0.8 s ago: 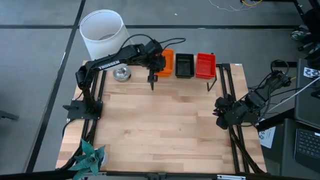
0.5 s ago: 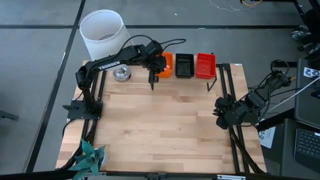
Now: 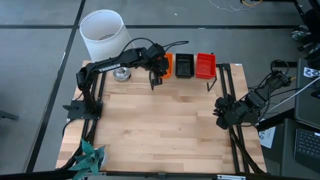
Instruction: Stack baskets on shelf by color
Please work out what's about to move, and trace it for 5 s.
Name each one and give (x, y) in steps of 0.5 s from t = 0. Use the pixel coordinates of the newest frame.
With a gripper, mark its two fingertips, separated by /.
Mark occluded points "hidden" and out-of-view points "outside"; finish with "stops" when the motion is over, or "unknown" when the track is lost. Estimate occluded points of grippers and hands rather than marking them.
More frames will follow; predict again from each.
robot's left gripper: (166, 71)/(166, 74) (148, 90)/(148, 93) (140, 96)/(140, 99) (139, 98)/(139, 101) (140, 101)/(140, 104) (140, 101)/(140, 104) (140, 101)/(140, 104) (135, 103)/(135, 105) (132, 105)/(132, 108) stops
robot's right gripper: (213, 114)/(214, 112) (213, 116)/(214, 113) (213, 84)/(215, 82) (211, 77)/(213, 75) (211, 72)/(213, 70) (213, 73)/(214, 71) (215, 73)/(216, 71) (221, 77)/(222, 74) (227, 92)/(228, 90) (209, 102)/(208, 100) (202, 99)/(202, 96)

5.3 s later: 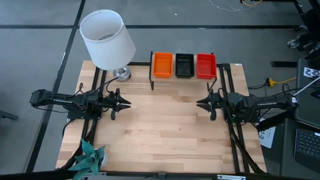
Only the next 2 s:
robot's right gripper: (197, 104)/(197, 101) (201, 111)/(200, 108) stops

